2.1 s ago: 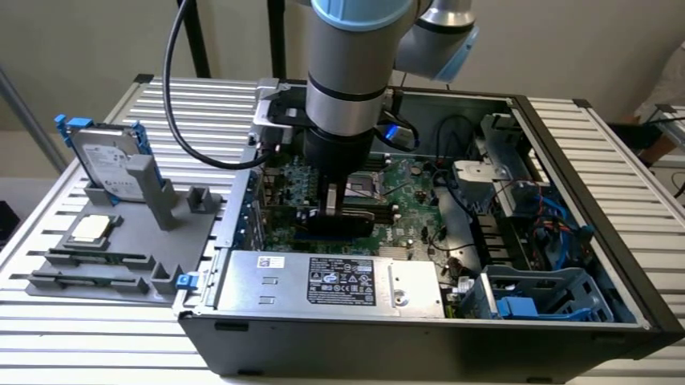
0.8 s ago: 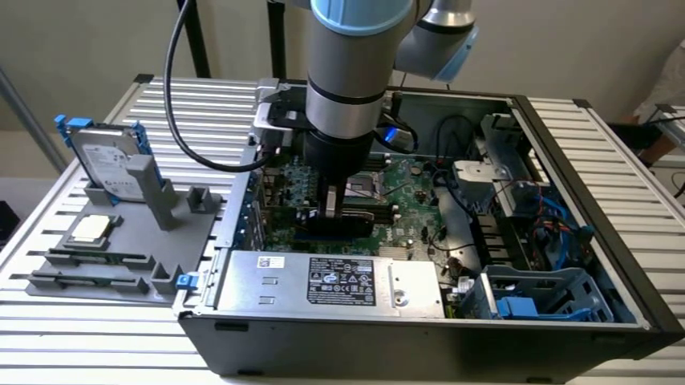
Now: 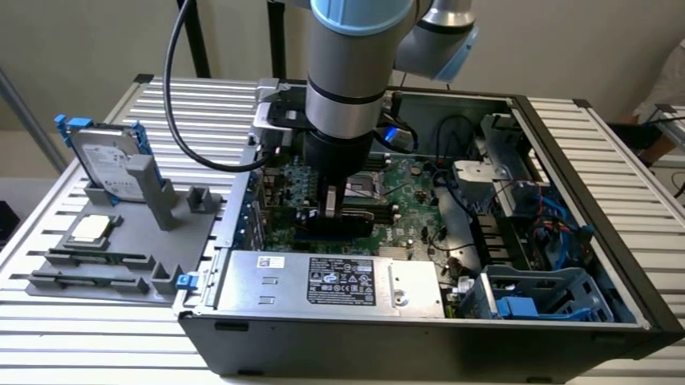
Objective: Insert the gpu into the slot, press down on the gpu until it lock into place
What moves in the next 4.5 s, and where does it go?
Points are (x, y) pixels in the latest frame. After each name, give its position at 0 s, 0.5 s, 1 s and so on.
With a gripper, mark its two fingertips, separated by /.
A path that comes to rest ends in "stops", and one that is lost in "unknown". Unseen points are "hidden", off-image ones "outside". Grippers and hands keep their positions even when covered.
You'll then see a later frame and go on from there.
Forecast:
gripper: (325, 214)/(324, 224) (325, 213)/(324, 223) (324, 213)/(324, 223) (324, 213)/(324, 223) (324, 213)/(324, 223) (324, 214)/(323, 223) (324, 214)/(323, 224) (324, 214)/(323, 224) (324, 209)/(323, 226) (325, 199)/(324, 217)

